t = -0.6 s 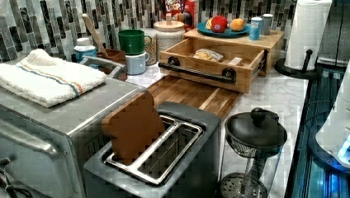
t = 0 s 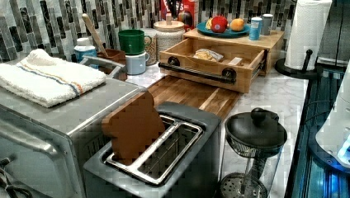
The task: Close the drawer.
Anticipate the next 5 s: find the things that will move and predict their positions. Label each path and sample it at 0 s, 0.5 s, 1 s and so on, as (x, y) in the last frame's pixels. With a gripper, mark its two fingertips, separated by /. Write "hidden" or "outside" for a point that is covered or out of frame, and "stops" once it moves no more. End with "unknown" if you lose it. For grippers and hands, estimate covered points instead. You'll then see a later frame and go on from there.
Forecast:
wooden drawer with black handle: (212, 63) (212, 63) (212, 63) (212, 63) (212, 63) (212, 63) (214, 62) (218, 59) (223, 55) (228, 51) (231, 48)
black robot gripper: (171, 19)/(176, 18) (169, 35)/(175, 34) (167, 52)/(174, 50) (171, 65)/(178, 62) (181, 74)/(185, 71) (191, 83)/(193, 80) (195, 81)/(197, 79) (198, 76)/(200, 74) (199, 67)/(200, 65) (206, 62)/(207, 59) (211, 58)/(212, 56)

